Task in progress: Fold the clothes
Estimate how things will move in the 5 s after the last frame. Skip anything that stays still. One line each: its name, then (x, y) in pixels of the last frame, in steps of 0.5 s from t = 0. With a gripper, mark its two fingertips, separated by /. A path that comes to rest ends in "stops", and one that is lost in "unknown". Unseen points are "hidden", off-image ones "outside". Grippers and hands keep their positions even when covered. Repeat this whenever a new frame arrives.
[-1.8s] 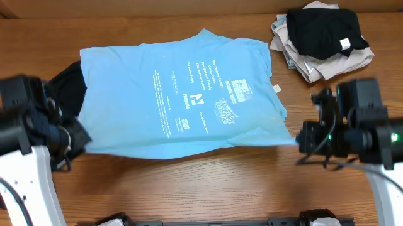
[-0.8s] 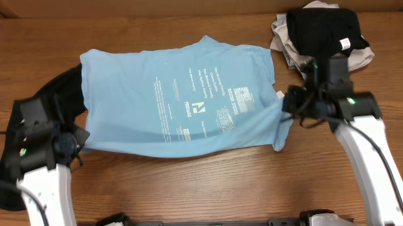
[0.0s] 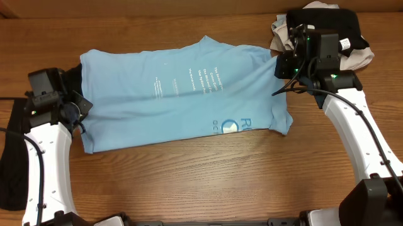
light blue t-shirt: (182, 94) (182, 92) (182, 92) (182, 92) (185, 95) (203, 107) (213, 114) (213, 114) (212, 117) (208, 123) (208, 123)
robot's left gripper: (77, 111)/(77, 111) (81, 114)/(83, 111) (62, 121)/(88, 98) (74, 148)/(101, 125) (84, 154)/(109, 132) (84, 157)/(110, 136) (86, 153)/(111, 135) (111, 148)/(124, 140) (123, 146)/(123, 146) (116, 175)/(116, 175) (110, 142)/(118, 137)
robot's right gripper: (279, 59)/(279, 59) (269, 67)/(271, 68) (259, 82)/(286, 86) (263, 108)/(290, 114) (285, 128)/(286, 128) (314, 163)/(314, 163) (319, 155)/(323, 159) (307, 122)/(332, 142) (301, 116)/(324, 135) (300, 117)/(324, 136) (306, 99)/(334, 115)

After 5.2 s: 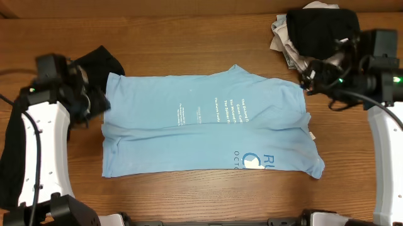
robot's left gripper: (95, 112)/(110, 104) (96, 80)/(114, 77) (105, 70)/(124, 69) (111, 72)/(122, 71) (116, 73)/(119, 73) (115, 82)/(115, 82) (104, 73)/(104, 73) (106, 77)/(107, 77) stops
robot's right gripper: (298, 77)/(328, 88) (273, 74)/(303, 78) (276, 76)/(306, 81) (276, 76)/(307, 80) (276, 76)/(306, 80) (283, 67)/(312, 71) (270, 46)/(296, 47) (255, 76)/(277, 75) (265, 79)/(278, 77) (267, 84)/(268, 84) (262, 99)/(262, 99)

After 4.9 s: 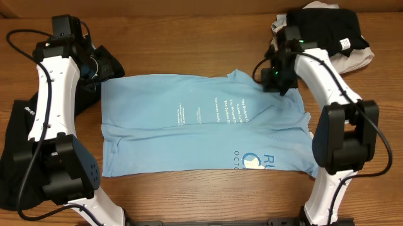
light blue t-shirt: (207, 124) (199, 129) (199, 129) (199, 129) (199, 129) (199, 129) (201, 125) (205, 119) (210, 122) stops
robot's right gripper: (267, 90)/(267, 90) (246, 142)/(251, 141) (238, 100)/(262, 99) (226, 103)/(242, 101) (234, 99)/(234, 99) (226, 104)/(240, 103) (237, 103)/(237, 103) (264, 55)/(264, 55) (226, 107)/(238, 105) (260, 56)/(286, 59) (251, 69)/(270, 70)

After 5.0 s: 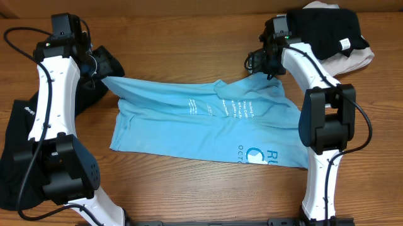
light blue t-shirt: (213, 121) (213, 121) (215, 116) (211, 112) (213, 114) (214, 121) (215, 127) (215, 127) (215, 127) (213, 131) (195, 129)
robot's left gripper: (103, 73)/(103, 73) (103, 71)/(103, 71) (94, 76)/(94, 75) (92, 84)/(92, 84) (97, 98)/(97, 98) (98, 109)/(98, 109) (107, 139)/(107, 139) (95, 142)/(120, 134) (101, 138)/(125, 131) (109, 144)/(110, 144) (106, 112)/(106, 112)
robot's right gripper: (251, 69)/(270, 70) (260, 70)/(262, 71) (273, 39)/(274, 39) (293, 51)/(293, 51) (298, 47)/(298, 47) (298, 84)/(298, 85) (301, 125)/(302, 125) (300, 124)/(315, 132) (296, 124)/(308, 130) (302, 112)/(312, 117) (302, 112)/(312, 117)

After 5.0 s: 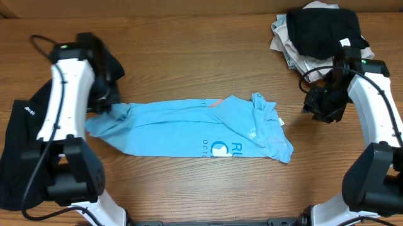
light blue t-shirt: (195, 129) (214, 129) (216, 129) (218, 129) (218, 128) (218, 128) (232, 128) (251, 127) (236, 129) (221, 131) (212, 132)
robot's left gripper: (106, 112)/(106, 112) (166, 104)/(166, 104) (193, 111)/(195, 111) (191, 113)/(219, 117) (180, 81)/(213, 85) (164, 79)/(197, 82) (160, 78)/(193, 82) (144, 75)/(178, 76) (131, 73)/(165, 73) (130, 70)/(163, 69) (130, 70)/(163, 69)
robot's right gripper: (302, 112)/(312, 117) (302, 111)/(313, 117) (302, 110)/(314, 117) (293, 112)/(312, 122) (272, 124)/(294, 134) (258, 117)/(273, 127) (259, 129)/(260, 130) (299, 115)/(299, 116) (241, 117)/(242, 118) (187, 129)/(204, 126) (208, 128)/(230, 127)

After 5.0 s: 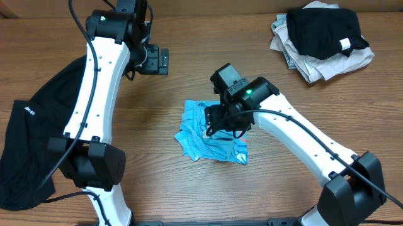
robot's left gripper: (130, 70)/(163, 69) (131, 69)/(163, 69) (131, 69)/(164, 68) (131, 68)/(164, 67) (131, 66)/(164, 65) (132, 62)/(165, 62) (117, 54)/(150, 51) (109, 58)/(141, 54) (120, 75)/(149, 70) stops
robot's right gripper: (208, 128)/(230, 127) (222, 142)/(236, 140) (227, 144)/(231, 143) (210, 164)/(210, 164) (180, 144)/(196, 139) (188, 121)/(199, 119) (176, 122)/(177, 122) (217, 132)/(228, 129) (219, 145)/(226, 142) (205, 153)/(205, 153) (176, 176)/(195, 166)

